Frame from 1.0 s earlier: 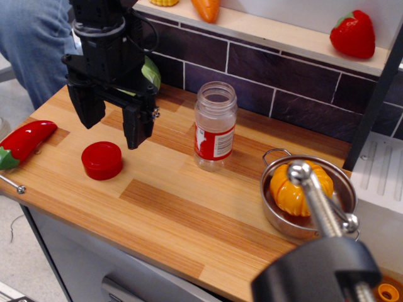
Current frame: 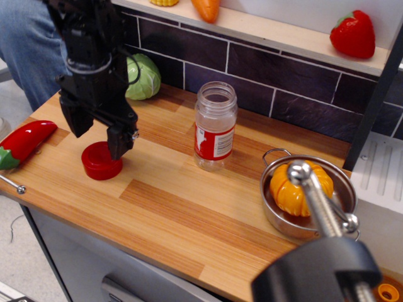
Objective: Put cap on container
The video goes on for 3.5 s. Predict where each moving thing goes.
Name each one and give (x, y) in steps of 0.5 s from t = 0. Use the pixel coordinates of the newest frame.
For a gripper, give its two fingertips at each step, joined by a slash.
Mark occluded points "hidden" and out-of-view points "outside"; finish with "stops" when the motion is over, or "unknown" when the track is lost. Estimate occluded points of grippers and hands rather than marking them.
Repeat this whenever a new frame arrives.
red plastic cap: (102, 160) (102, 160) (101, 160) (103, 126) (174, 55) (215, 72) (218, 86) (219, 93)
black robot gripper: (81, 134)/(117, 157) (77, 144)/(113, 166) (85, 154)/(120, 174) (86, 122)/(127, 137) (150, 60)/(201, 60) (191, 78)/(240, 80) (195, 91)/(243, 95) (195, 96)/(243, 104)

